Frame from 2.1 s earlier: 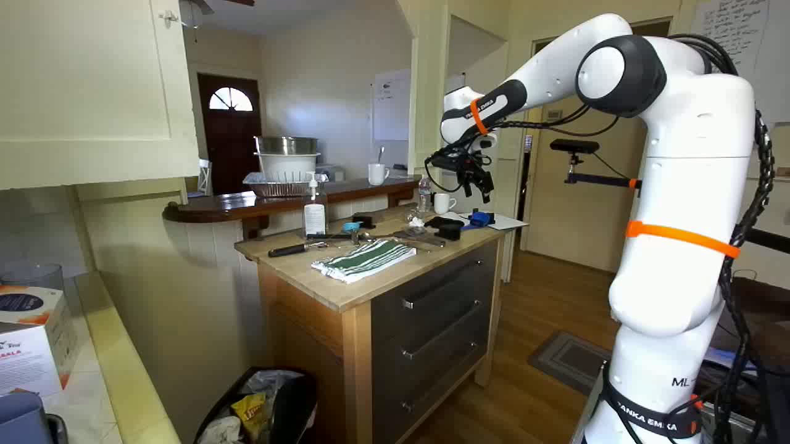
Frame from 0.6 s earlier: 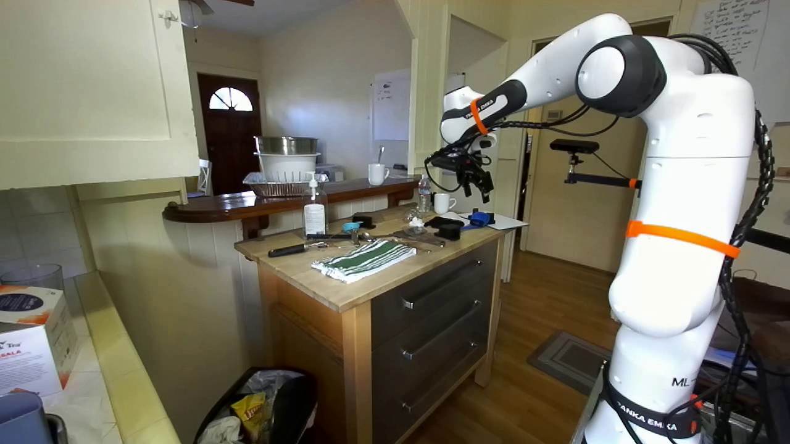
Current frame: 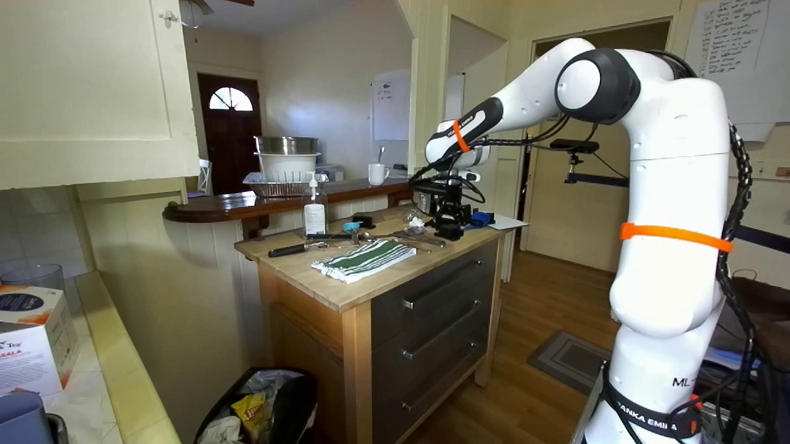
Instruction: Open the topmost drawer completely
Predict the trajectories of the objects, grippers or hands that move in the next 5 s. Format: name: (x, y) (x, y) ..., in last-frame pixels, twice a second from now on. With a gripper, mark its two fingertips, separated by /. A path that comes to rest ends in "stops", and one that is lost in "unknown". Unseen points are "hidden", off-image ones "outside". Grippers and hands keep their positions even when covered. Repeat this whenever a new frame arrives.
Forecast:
gripper: (460, 237)/(439, 231) (472, 250)/(450, 246) (473, 249)/(451, 240) (488, 273)/(466, 260) (486, 275)/(464, 262) (479, 285)/(457, 271) (475, 289)/(454, 275) (470, 294)/(453, 282) (468, 298)/(450, 286) (462, 299)/(444, 285) (458, 300)/(444, 289)

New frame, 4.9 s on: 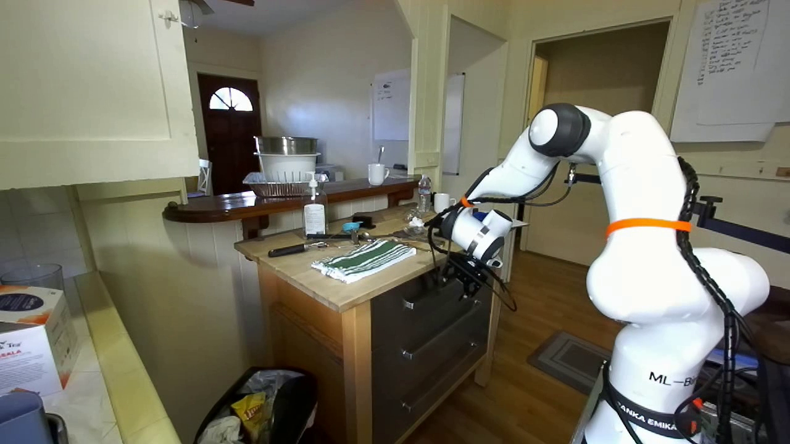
dark-fronted wooden utensil drawer: (402, 279) (408, 281) (422, 287) (435, 293) (443, 297) (448, 299) (452, 301) (456, 302) (459, 303) (468, 307) (479, 312)
gripper: (458, 300)/(443, 289) (457, 296)/(451, 292) (482, 304)/(480, 303) (506, 315)/(494, 308) (527, 290)/(503, 275) (518, 262)/(493, 246) (501, 263)/(487, 257) (502, 281)/(502, 281) (515, 290)/(514, 290) (523, 297)/(523, 297) (508, 284)/(508, 283)

